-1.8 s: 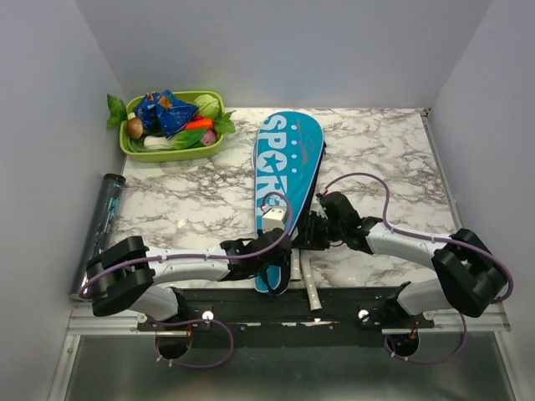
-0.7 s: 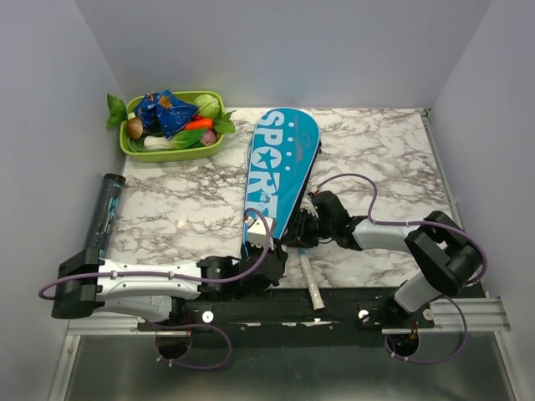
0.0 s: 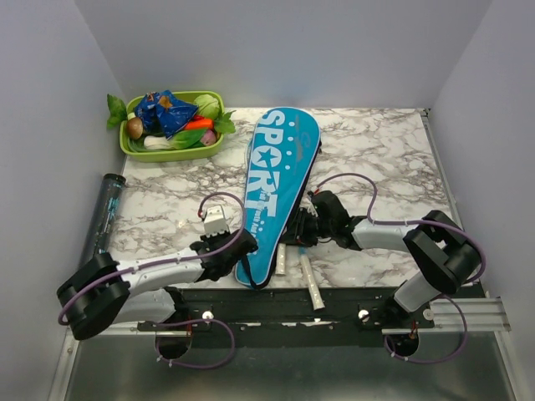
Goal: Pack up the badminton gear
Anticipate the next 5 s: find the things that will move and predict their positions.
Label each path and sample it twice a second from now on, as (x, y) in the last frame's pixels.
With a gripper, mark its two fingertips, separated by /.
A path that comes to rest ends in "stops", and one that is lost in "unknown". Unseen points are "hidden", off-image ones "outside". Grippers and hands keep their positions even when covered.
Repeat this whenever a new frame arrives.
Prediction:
blue SPORT racket bag: (278, 186) (278, 184) (273, 182) (266, 182) (261, 184) (261, 185) (261, 185) (270, 184) (285, 184) (300, 183) (299, 183)
light blue badminton racket: (295, 217) (295, 217) (292, 216) (288, 216) (288, 216) (288, 216) (288, 216) (300, 214) (313, 215) (326, 217) (326, 219)
robot's left gripper: (224, 243)/(224, 243) (240, 238)/(240, 238) (251, 243)/(251, 243) (258, 247)/(258, 247) (245, 253)/(245, 253) (238, 248)/(240, 247) (245, 237)/(251, 236) (260, 234)/(268, 235) (263, 235)/(270, 236) (280, 239)/(294, 244) (288, 246)/(303, 253)
robot's right gripper: (281, 240)/(284, 242) (279, 237)/(283, 239) (274, 236)/(277, 238) (262, 233)/(273, 238) (281, 237)/(294, 239) (295, 234)/(311, 234) (295, 232)/(306, 231) (301, 230)/(301, 230) (325, 234)/(325, 234) stops

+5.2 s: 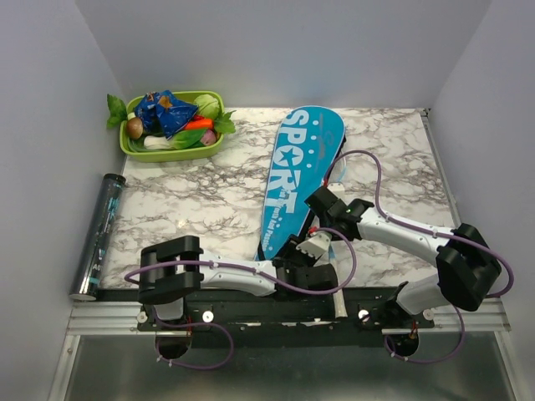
blue SPORT racket bag: (299, 183) (298, 182) (296, 180) (293, 169) (293, 159) (293, 155) (293, 154) (291, 158) (288, 163) (286, 169) (288, 178)
light blue badminton racket: (325, 220) (324, 221) (325, 221) (329, 239) (333, 256) (338, 265) (343, 272) (343, 263) (341, 250) (335, 243) (324, 254)
robot's left gripper: (285, 244)/(299, 252) (285, 247)/(287, 248) (280, 238)/(280, 238) (265, 208)/(265, 208) (247, 184)/(247, 184) (233, 173)/(233, 173) (231, 174)/(231, 174) (227, 181)/(227, 181) (234, 195)/(234, 195) (247, 209)/(247, 209) (255, 231)/(255, 231)
robot's right gripper: (329, 235)/(329, 235) (327, 236)/(327, 236) (328, 235)/(328, 235) (334, 251)/(334, 251) (339, 263)/(339, 263) (340, 279)/(340, 279) (350, 280)/(350, 280) (366, 268)/(366, 268) (353, 250)/(353, 250) (342, 229)/(342, 229) (344, 223)/(344, 223)

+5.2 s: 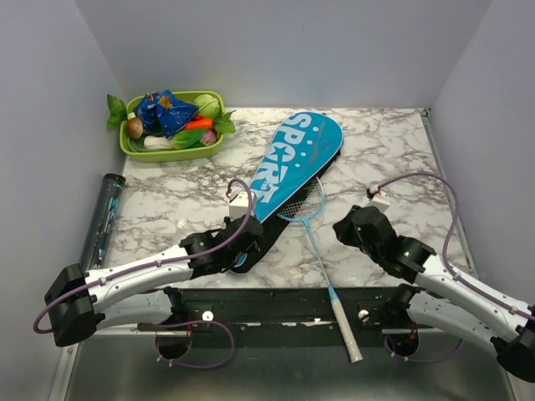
blue SPORT racket bag: (288, 182) (288, 183) (290, 187) (284, 192) (271, 197) stops
light blue badminton racket: (319, 259) (317, 259) (316, 256) (307, 237) (293, 216) (290, 213) (288, 209) (287, 205) (286, 201) stops
robot's left gripper: (255, 233)/(255, 233) (256, 235)/(256, 235) (258, 238)/(258, 238) (270, 255)/(270, 255) (274, 262)/(274, 262) (275, 262)/(275, 262) (280, 258)/(280, 258) (281, 257)/(281, 257) (284, 259)/(284, 259) (287, 259)/(287, 259) (275, 249)/(284, 251)
robot's right gripper: (334, 225)/(338, 226) (307, 248)/(321, 248) (312, 248)/(312, 248) (305, 230)/(305, 230) (291, 207)/(294, 208) (291, 204)/(306, 204) (308, 251)/(323, 248) (310, 275)/(323, 272) (306, 261)/(306, 261) (288, 251)/(297, 252) (291, 244)/(304, 245)

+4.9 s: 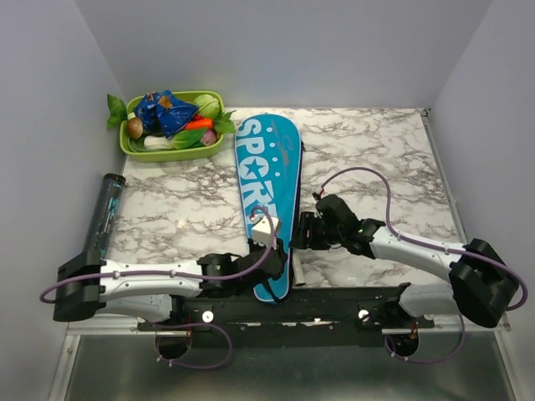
robot's left gripper: (278, 252)/(287, 255) (246, 252)/(246, 252) (250, 260)/(250, 260) (253, 260)/(253, 260) (254, 260)/(254, 260) (249, 261)/(249, 261) (243, 249)/(243, 249) (281, 244)/(281, 244) (283, 253)/(283, 253) (283, 259)/(283, 259) (283, 260)/(283, 260)
robot's right gripper: (290, 244)/(303, 245) (304, 254)/(308, 254) (296, 253)/(301, 253) (291, 257)/(295, 258) (282, 259)/(284, 260) (268, 258)/(275, 260) (295, 238)/(313, 242) (302, 188)/(320, 194) (286, 164)/(300, 173) (282, 163)/(294, 172) (289, 166)/(303, 175)

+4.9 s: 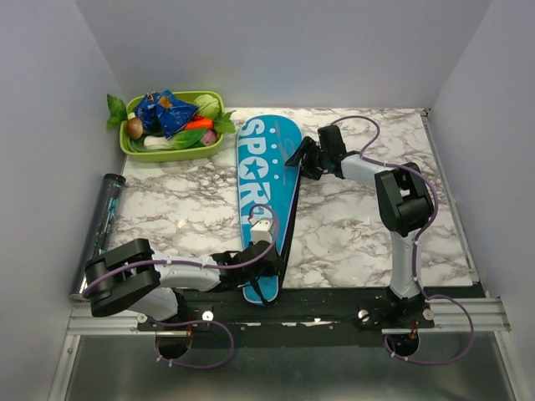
blue SPORT racket bag: (267, 197) (273, 199) (274, 198) (289, 198) (306, 199) (306, 199) (306, 201) (301, 201) (294, 194) stops
robot's left gripper: (283, 260)/(283, 260) (282, 261)/(282, 261) (275, 258)/(275, 258) (254, 250)/(254, 250) (248, 234)/(248, 234) (272, 221)/(272, 221) (317, 216)/(317, 216) (306, 200)/(306, 200) (300, 190)/(300, 190) stops
robot's right gripper: (287, 165)/(301, 174) (294, 171)/(308, 180) (305, 180)/(305, 180) (323, 200)/(323, 200) (334, 218)/(341, 224) (356, 216)/(370, 225) (368, 224)/(382, 232) (363, 213)/(375, 218) (360, 206)/(371, 211) (357, 204)/(368, 207) (361, 202)/(367, 203)

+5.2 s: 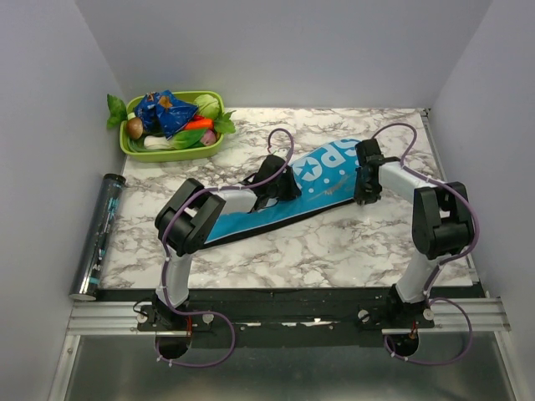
blue SPORT racket bag: (292, 190) (292, 190) (292, 190) (292, 189) (298, 184) (301, 182) (301, 182) (303, 182) (315, 183) (326, 187) (332, 190)
robot's left gripper: (299, 192)/(299, 192) (299, 192)/(299, 192) (296, 191)/(296, 191) (295, 192)/(295, 192) (261, 195)/(267, 195) (199, 228)/(207, 225) (188, 229)/(196, 224) (198, 222)/(200, 221) (212, 226)/(212, 226) (229, 244)/(229, 244) (252, 258)/(252, 258)
robot's right gripper: (360, 202)/(366, 203) (360, 203)/(360, 203) (329, 208)/(329, 208) (297, 220)/(297, 220) (304, 212)/(304, 212) (319, 209)/(319, 209) (319, 210)/(319, 210) (317, 210)/(317, 210) (281, 223)/(281, 223) (248, 262)/(248, 262) (269, 276)/(269, 276)

